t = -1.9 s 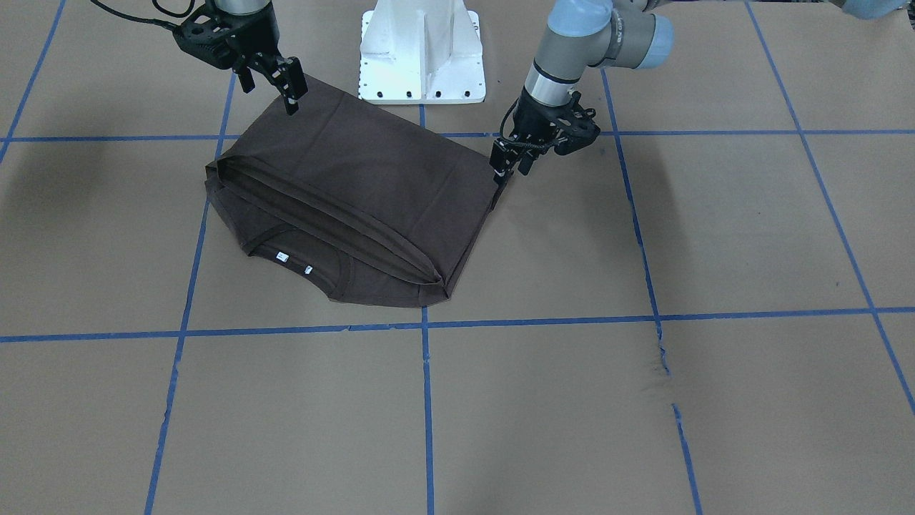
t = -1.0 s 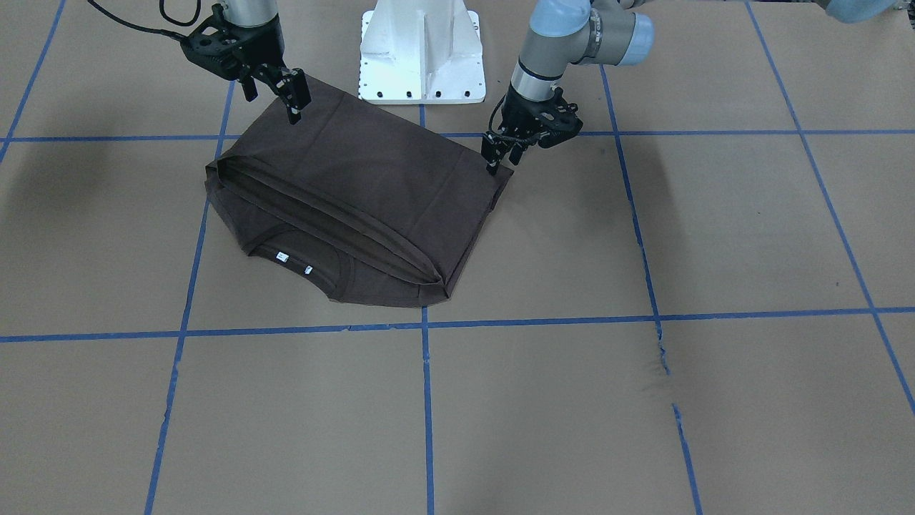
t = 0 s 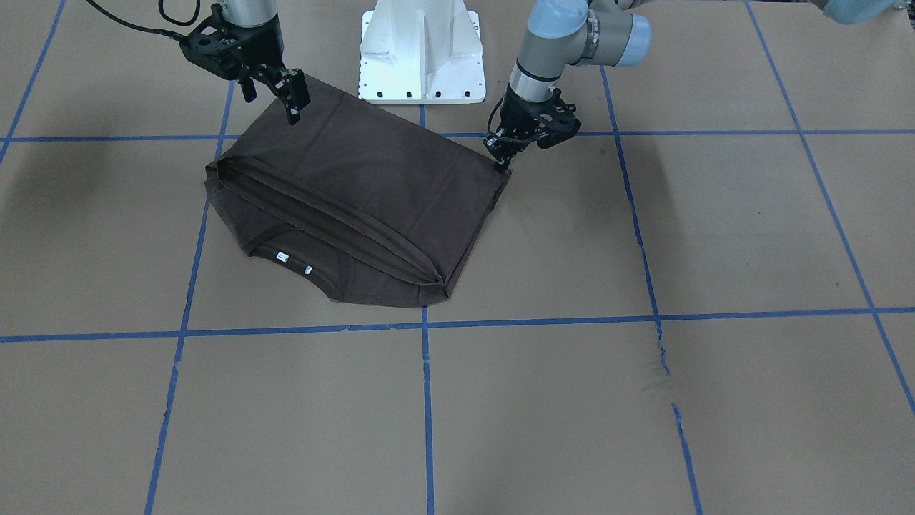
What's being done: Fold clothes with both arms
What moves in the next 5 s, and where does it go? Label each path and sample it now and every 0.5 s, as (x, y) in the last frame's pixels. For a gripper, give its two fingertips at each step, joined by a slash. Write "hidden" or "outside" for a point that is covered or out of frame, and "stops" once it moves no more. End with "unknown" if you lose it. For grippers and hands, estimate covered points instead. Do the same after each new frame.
dark brown T-shirt: (359, 197) (378, 212) (397, 227) (421, 277) (428, 286) (435, 293) stops
robot's left gripper: (501, 171)/(496, 174) (509, 184)/(508, 184) (542, 247)/(542, 247) (553, 355)/(553, 355) (549, 399)/(541, 401) (569, 387)/(547, 391) (562, 362)/(540, 364) (553, 357)/(532, 359) (550, 355)/(528, 356) (544, 347)/(522, 347) (543, 345)/(521, 345)
robot's right gripper: (294, 123)/(254, 103) (295, 123)/(255, 103) (295, 125)/(255, 105) (301, 131)/(260, 112) (325, 133)/(284, 117) (383, 161)/(340, 149) (399, 173)/(353, 171) (398, 174)/(352, 177) (374, 179)/(329, 184) (316, 175)/(269, 181) (354, 176)/(308, 172)

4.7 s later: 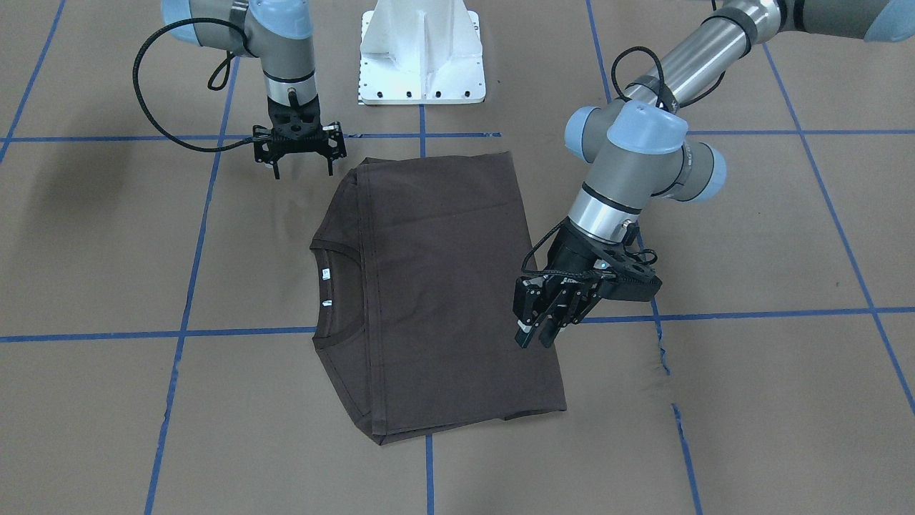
robot's left gripper: (543, 345)/(521, 346) (544, 345)/(522, 345) (543, 345)/(521, 345) (543, 344)/(521, 345) (537, 340)/(516, 340) (534, 335)/(513, 336) (532, 333)/(511, 333) (531, 332)/(510, 333) (532, 332)/(511, 333) (529, 318)/(509, 319) (515, 231)/(498, 231)
robot's right gripper: (328, 174)/(280, 178) (374, 176)/(335, 167) (387, 176)/(355, 164) (392, 176)/(363, 169) (384, 183)/(358, 174) (374, 181)/(349, 169) (371, 181)/(344, 168) (369, 183)/(344, 170) (363, 182)/(362, 182) (366, 177)/(366, 176) (367, 141)/(366, 140)

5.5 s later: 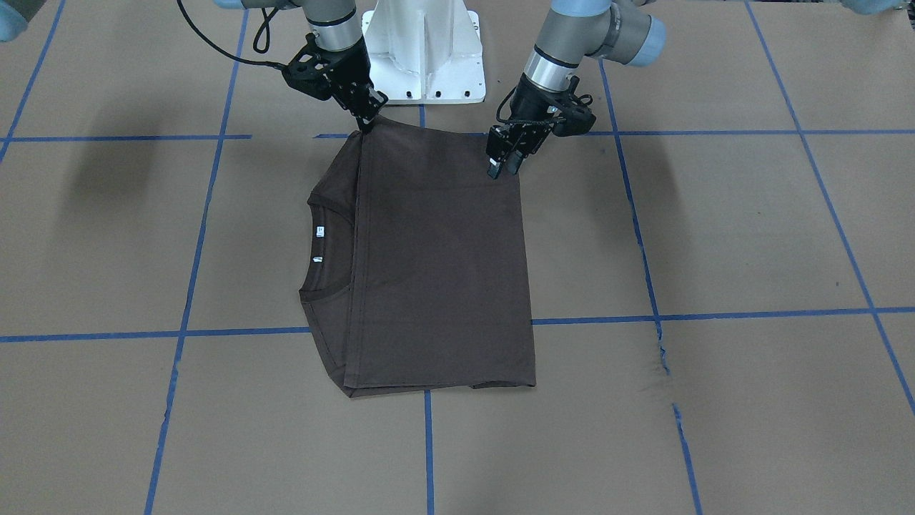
dark brown T-shirt: (423, 262) (423, 261) (423, 259) (423, 258) (423, 258) (423, 256) (422, 247) (421, 241) (420, 264) (423, 295) (415, 335)
robot's left gripper: (509, 176)/(492, 179) (525, 156)/(506, 163) (522, 147)/(503, 153) (515, 140)/(499, 145) (513, 138)/(499, 142) (511, 138)/(500, 141) (502, 131)/(502, 131) (502, 106)/(502, 106) (497, 176)/(497, 177) (509, 248)/(509, 248) (560, 361)/(557, 361)
robot's right gripper: (367, 132)/(367, 132) (365, 131)/(365, 131) (366, 130)/(365, 130) (366, 130)/(365, 129) (366, 130)/(365, 129) (366, 129)/(366, 129) (365, 128)/(364, 128) (357, 128)/(356, 127) (348, 181)/(347, 181) (355, 268)/(354, 267) (340, 402)/(331, 397)

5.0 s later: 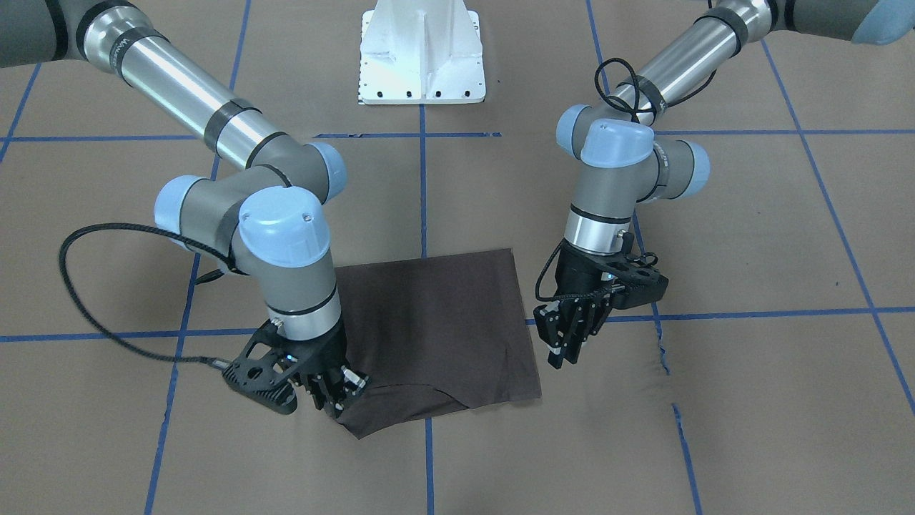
robot's left gripper: (563, 362)/(557, 363) (606, 323)/(565, 329) (681, 262)/(633, 255) (868, 224)/(809, 201) outside outside outside outside outside outside outside/(912, 166)
robot's right gripper: (339, 406)/(328, 401) (317, 430)/(266, 409) (135, 416)/(72, 408) outside outside outside outside outside outside outside outside

